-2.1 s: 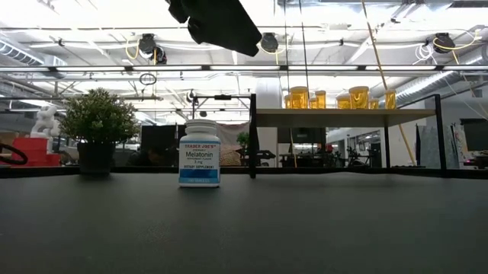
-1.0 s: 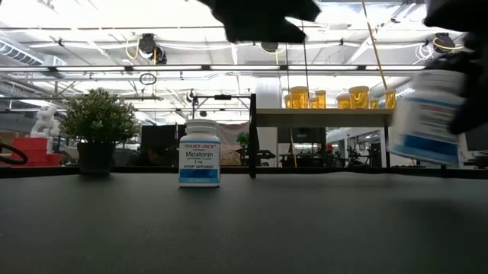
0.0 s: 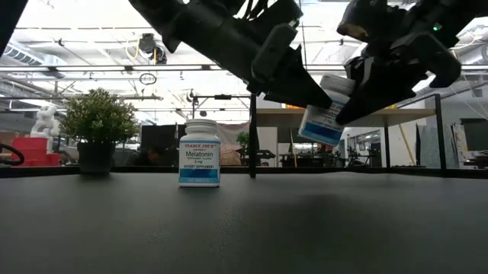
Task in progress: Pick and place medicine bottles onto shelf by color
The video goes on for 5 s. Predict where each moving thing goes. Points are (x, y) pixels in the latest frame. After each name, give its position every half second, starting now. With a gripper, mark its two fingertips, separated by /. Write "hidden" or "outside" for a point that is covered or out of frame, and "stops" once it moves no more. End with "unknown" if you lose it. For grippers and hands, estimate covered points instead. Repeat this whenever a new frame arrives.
white melatonin bottle with blue label: (326, 110) (319, 107) (314, 73) (320, 10) (330, 5) (337, 9) (336, 23) (334, 26) (329, 28) (323, 31) (320, 32)
left gripper: (331, 104)/(321, 106) (325, 103)/(317, 104) (317, 68)/(310, 72) (322, 5)/(314, 11) (328, 1)/(320, 5) (336, 1)/(325, 9) (320, 1)/(314, 21) (317, 0)/(315, 8) (315, 0)/(314, 7) (321, 11)/(315, 15) (323, 16)/(314, 20)
right gripper: (337, 121)/(335, 116) (329, 118)/(328, 113) (322, 95)/(325, 91) (317, 67)/(321, 68) (329, 29)/(326, 40) (335, 27)/(333, 39) (339, 40)/(331, 53) (338, 44)/(331, 55) (333, 46)/(327, 58) (326, 48)/(322, 59) (323, 46)/(321, 58)

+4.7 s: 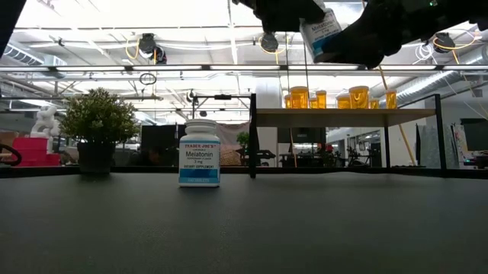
white melatonin bottle with blue label: (321, 32) (319, 31) (289, 29) (258, 26) (262, 56) (266, 85) (266, 96) stops
left gripper: (324, 16)/(315, 20) (322, 17)/(314, 20) (290, 18)/(284, 20) (258, 19)/(254, 21) (263, 50)/(258, 51) (267, 81)/(262, 81) (268, 95)/(262, 94) (268, 98)/(262, 97) (268, 98)/(262, 97) (268, 96)/(261, 95) (267, 90)/(260, 89)
right gripper: (323, 49)/(320, 59) (323, 45)/(321, 57) (321, 54)/(323, 60) (319, 62)/(324, 64) (319, 67)/(323, 69) (319, 72)/(323, 74) stops

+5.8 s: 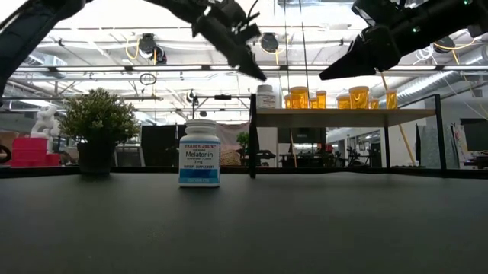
left gripper: (266, 79)/(258, 78) (242, 62)/(237, 62) (227, 51)/(223, 52) (242, 67)/(238, 67) (258, 82)/(252, 83) (267, 92)/(261, 93) (267, 95)/(261, 95) (267, 95)/(261, 95) (264, 87)/(258, 87) (254, 81)/(249, 82) (216, 93)/(214, 92)
right gripper: (319, 76)/(323, 78) (327, 70)/(326, 77) (332, 66)/(327, 77) (327, 71)/(325, 79) (321, 76)/(322, 80) (318, 80)/(321, 82) (317, 81)/(320, 83) (316, 82)/(319, 85) (316, 83)/(319, 85) (316, 82)/(319, 84) (317, 76)/(319, 80)

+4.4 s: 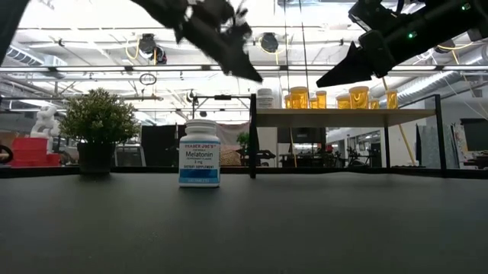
white melatonin bottle with blue label: (200, 154) (200, 154) (200, 154) (200, 154) (200, 154) (203, 154) (216, 120) (241, 62) (255, 59) (266, 72) (269, 87)
left gripper: (262, 80)/(256, 81) (223, 87)/(220, 86) (188, 119)/(191, 118) (188, 133)/(189, 132) (196, 141)/(194, 140) (206, 156)/(202, 152) (220, 124)/(215, 123) (243, 64)/(238, 65) (257, 62)/(251, 62) (268, 74)/(262, 74) (271, 91)/(265, 91)
right gripper: (316, 83)/(319, 85) (315, 78)/(319, 81) (324, 68)/(323, 78) (339, 55)/(331, 71) (349, 47)/(338, 68) (350, 52)/(339, 72) (351, 54)/(339, 73) (337, 62)/(336, 68) (326, 68)/(330, 72) (318, 74)/(323, 79) (317, 75)/(323, 82)

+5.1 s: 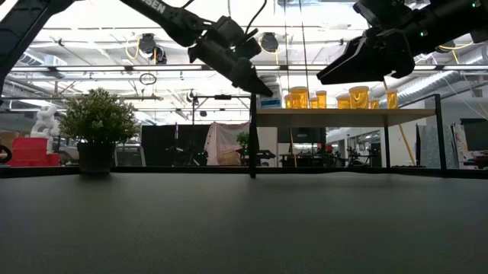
left gripper: (272, 95)/(266, 95) (269, 99)/(264, 98) (270, 98)/(263, 97) (272, 95)/(263, 95) (251, 71)/(245, 74) (227, 44)/(224, 50) (198, 31)/(198, 40) (168, 58)/(168, 67) (163, 79)/(163, 86) (155, 96)/(152, 98) (141, 93)/(139, 96)
right gripper: (316, 75)/(323, 82) (316, 75)/(323, 82) (316, 75)/(323, 82) (316, 75)/(323, 82) (324, 65)/(328, 71) (332, 54)/(335, 58) (340, 48)/(343, 50) (350, 63)/(352, 66) (360, 86)/(363, 89) (374, 81)/(377, 84) (381, 72)/(384, 76)

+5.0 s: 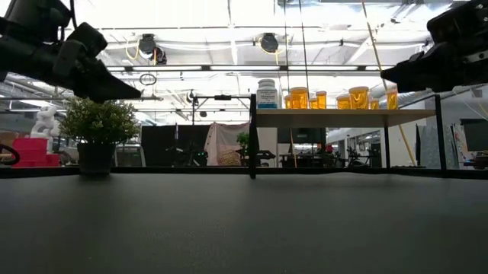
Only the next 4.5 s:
left gripper: (141, 93)/(140, 96) (133, 90)/(132, 93) (133, 91)/(132, 94) (129, 91)/(128, 94) (124, 84)/(124, 88) (120, 75)/(120, 78) (117, 65)/(116, 69) (114, 60)/(113, 63) stops
right gripper: (380, 73)/(383, 76) (390, 54)/(401, 77) (383, 61)/(398, 81) (384, 61)/(398, 85) stops

